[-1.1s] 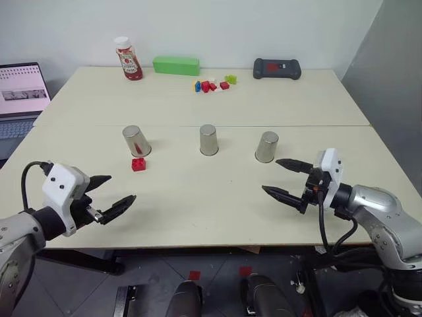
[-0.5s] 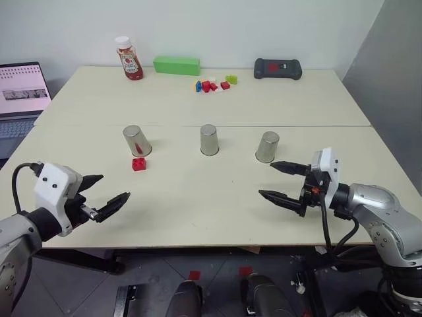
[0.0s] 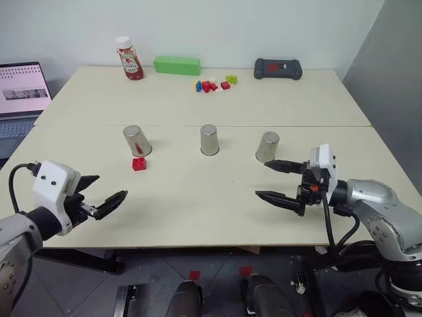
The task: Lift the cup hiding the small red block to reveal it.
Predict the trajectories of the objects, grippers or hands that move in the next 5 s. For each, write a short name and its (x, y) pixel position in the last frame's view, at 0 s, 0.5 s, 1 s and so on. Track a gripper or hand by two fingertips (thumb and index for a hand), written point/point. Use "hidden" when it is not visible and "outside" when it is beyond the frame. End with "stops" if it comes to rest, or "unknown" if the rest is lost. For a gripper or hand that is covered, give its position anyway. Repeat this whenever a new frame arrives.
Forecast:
steel cup: (137, 141) (137, 146) (136, 152) (136, 158) (168, 149) (201, 143) (200, 143) (199, 143) (196, 143) (193, 143) (201, 133)
steel cup: (209, 140) (209, 140) (209, 140) (209, 140) (174, 141) (138, 143) (137, 143) (135, 143) stops
left gripper: (100, 176)/(127, 192) (100, 172)/(127, 186) (101, 168)/(128, 183) (102, 165)/(129, 179) (102, 164)/(130, 178) (104, 163)/(132, 178) (117, 169)/(140, 187) (127, 169)/(148, 190) (130, 167)/(150, 189) (130, 166)/(151, 187) (133, 162)/(153, 183)
right gripper: (264, 164)/(255, 192) (263, 165)/(254, 192) (264, 166)/(254, 194) (264, 167)/(254, 195) (263, 166)/(252, 192) (261, 164)/(249, 188) (242, 153)/(227, 175) (217, 138)/(202, 154) (200, 132)/(186, 144) (192, 130)/(179, 141) (203, 117)/(190, 126)
hand on the left: outside outside outside (146, 162)/(122, 143) (178, 155)/(153, 141) (222, 140)/(201, 132) outside outside outside outside outside
hand on the right: outside outside outside (277, 65)/(269, 73) (166, 118)/(156, 125) (156, 97)/(147, 110) outside outside outside outside outside

